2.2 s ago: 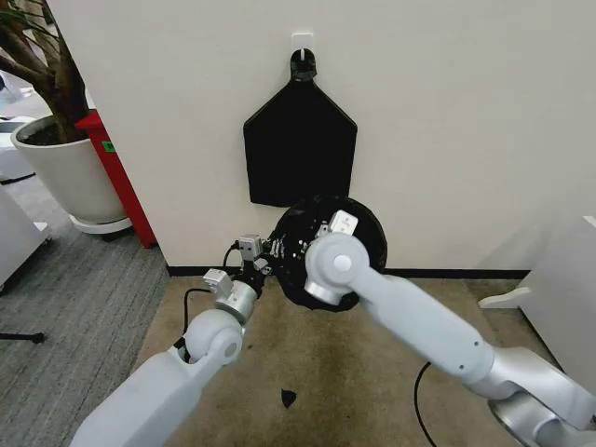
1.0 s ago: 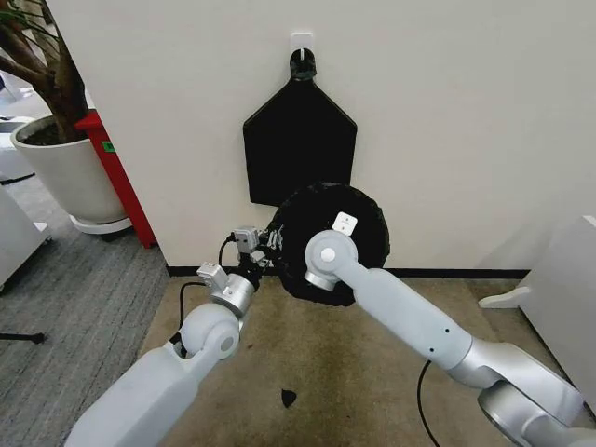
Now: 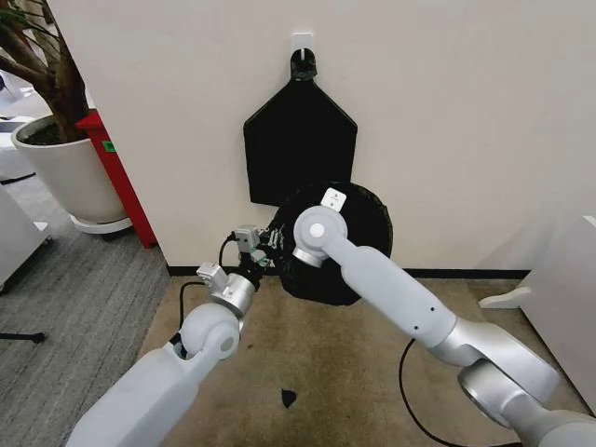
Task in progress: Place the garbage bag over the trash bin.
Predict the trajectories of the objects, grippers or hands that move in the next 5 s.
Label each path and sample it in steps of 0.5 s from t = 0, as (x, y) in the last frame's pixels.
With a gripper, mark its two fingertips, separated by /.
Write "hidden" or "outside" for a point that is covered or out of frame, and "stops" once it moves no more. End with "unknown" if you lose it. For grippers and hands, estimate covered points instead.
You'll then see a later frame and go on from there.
black garbage bag: (330, 243) (327, 239) (325, 236) (323, 233) (323, 233) (322, 232) (318, 230) (311, 231) (305, 238) (302, 245) (310, 252)
white trash bin: (332, 245) (329, 242) (327, 238) (325, 236) (325, 236) (324, 235) (321, 233) (314, 234) (307, 241) (308, 248) (323, 257)
robot's left gripper: (282, 215)/(283, 215) (276, 214)/(278, 214) (277, 215)/(278, 215) (270, 208)/(271, 208) (271, 210)/(272, 210) (270, 210)/(272, 210) (267, 207)/(268, 207) (261, 213)/(262, 213) (258, 226)/(259, 225) (256, 237)/(257, 236) (271, 247)/(271, 246)
robot's right gripper: (313, 228)/(313, 228) (319, 237)/(319, 237) (311, 235)/(311, 235) (308, 248)/(308, 248) (310, 226)/(310, 226) (310, 230)/(309, 230) (312, 238)/(312, 238) (301, 217)/(301, 217) (360, 185)/(346, 182) (406, 249)/(386, 229) (400, 273)/(381, 253)

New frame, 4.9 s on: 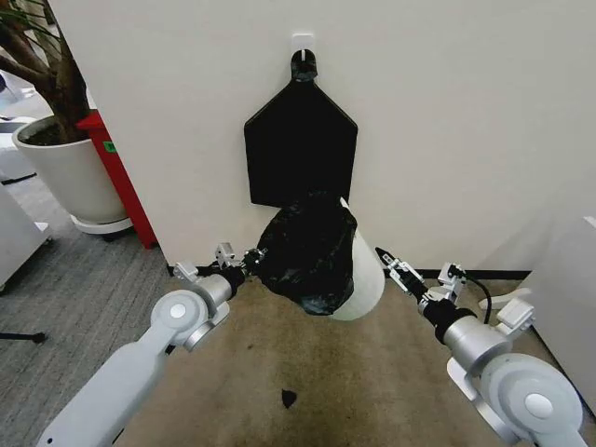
black garbage bag: (309, 252) (311, 250) (314, 248) (315, 248) (316, 249) (316, 249) (318, 249) (317, 249) (322, 262) stops
robot's left gripper: (270, 248)/(271, 247) (273, 246)/(273, 245) (274, 243)/(275, 242) (274, 244)/(275, 243) (276, 243)/(276, 242) (276, 241)/(276, 240) (276, 241)/(277, 240) (275, 236)/(276, 235) (280, 242)/(281, 241) stops
robot's right gripper: (400, 271)/(381, 250) (387, 290)/(367, 271) (391, 302)/(368, 284) (406, 272)/(386, 250) (388, 280)/(367, 259) (394, 298)/(370, 279) (392, 293)/(368, 272) (425, 240)/(409, 214) (413, 225)/(395, 199) (401, 235)/(380, 212) (397, 247)/(373, 228)

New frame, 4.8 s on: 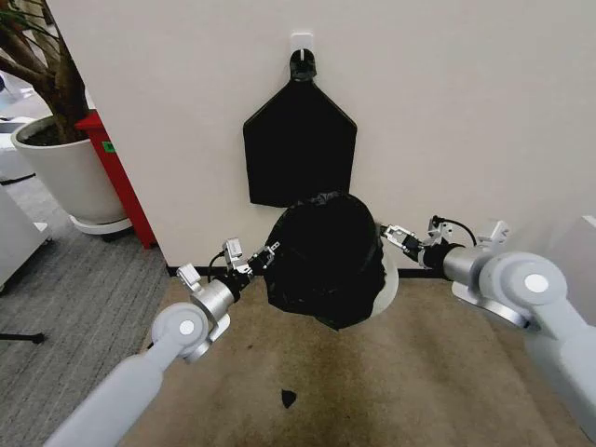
black garbage bag: (325, 260) (326, 259) (327, 259) (327, 258) (324, 259) (319, 271) (329, 294) (338, 318) (342, 328) stops
white trash bin: (332, 259) (334, 258) (334, 258) (334, 257) (329, 259) (320, 271) (329, 295) (337, 319) (341, 330) stops
robot's left gripper: (282, 238)/(283, 238) (281, 238)/(282, 237) (282, 238)/(282, 237) (282, 236)/(283, 236) (282, 238)/(283, 237) (275, 251)/(276, 251) (289, 280)/(290, 279) (302, 296)/(303, 296) (300, 301)/(301, 301) (297, 299)/(309, 296) (277, 299)/(306, 292)
robot's right gripper: (400, 248)/(376, 229) (412, 231)/(390, 210) (411, 225)/(390, 203) (403, 247)/(379, 229) (410, 237)/(389, 214) (454, 235)/(420, 226) (461, 255)/(419, 250) (461, 254)/(419, 248) (462, 252)/(420, 246) (459, 253)/(417, 247) (455, 254)/(414, 247)

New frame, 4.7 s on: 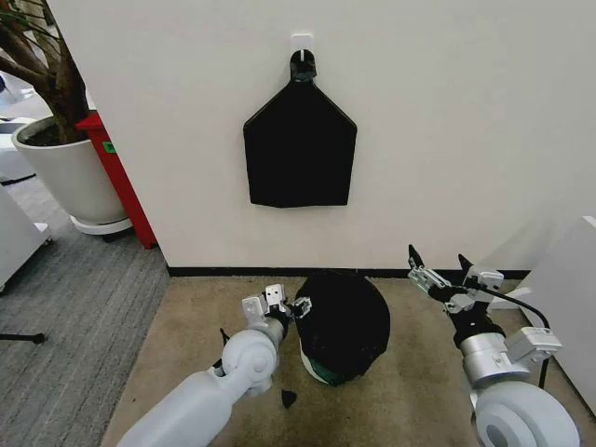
robot's left gripper: (289, 300)/(309, 295) (268, 300)/(296, 292) (273, 302)/(299, 294) (283, 300)/(301, 293) (282, 296)/(295, 290) (269, 280)/(288, 271) (262, 281)/(285, 277) (270, 294)/(292, 293) (271, 291)/(293, 293) (274, 292)/(295, 298) (279, 299)/(301, 305)
robot's right gripper: (457, 253)/(416, 247) (452, 256)/(411, 249) (448, 261)/(407, 255) (446, 271)/(404, 265) (442, 275)/(401, 270) (443, 262)/(404, 255) (437, 263)/(399, 255) (429, 268)/(390, 260) (430, 270)/(392, 262) stops

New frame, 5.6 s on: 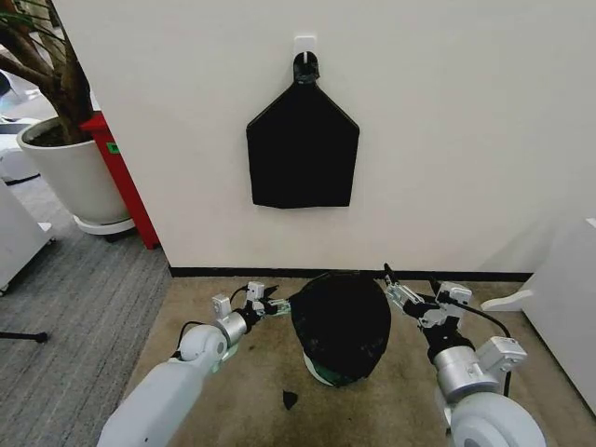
robot's left gripper: (280, 304)/(301, 309) (282, 302)/(304, 309) (275, 290)/(296, 295) (275, 287)/(296, 292) (280, 294)/(301, 299) (279, 293)/(300, 297) (277, 286)/(297, 289) (278, 293)/(299, 297) (279, 301)/(299, 306) (274, 302)/(295, 306) (261, 285)/(284, 287)
robot's right gripper: (426, 274)/(389, 265) (422, 275)/(386, 267) (420, 275)/(384, 267) (419, 277)/(383, 269) (418, 280)/(382, 272) (418, 282)/(382, 274) (416, 285)/(379, 277) (414, 286)/(377, 279) (413, 289)/(377, 280) (411, 292)/(375, 284) (416, 299)/(379, 290)

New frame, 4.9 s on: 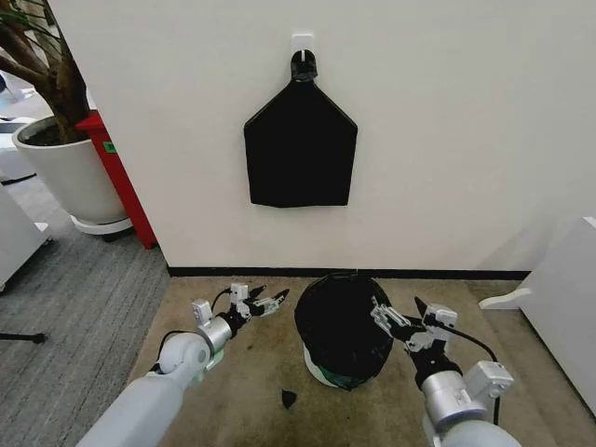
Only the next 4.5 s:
robot's left gripper: (265, 289)/(287, 292) (210, 260)/(237, 258) (168, 238)/(200, 237) (164, 256)/(197, 253) (168, 255)/(201, 255) (200, 275)/(228, 288) (250, 249)/(266, 244) (295, 259)/(306, 245) (303, 281)/(318, 269) (302, 291)/(317, 280)
robot's right gripper: (411, 295)/(375, 286) (426, 293)/(388, 287) (421, 265)/(390, 256) (394, 230)/(377, 221) (408, 247)/(377, 251) (458, 334)/(429, 337) (422, 334)/(391, 336) (432, 319)/(402, 318) (447, 323)/(416, 321) (444, 327)/(414, 325)

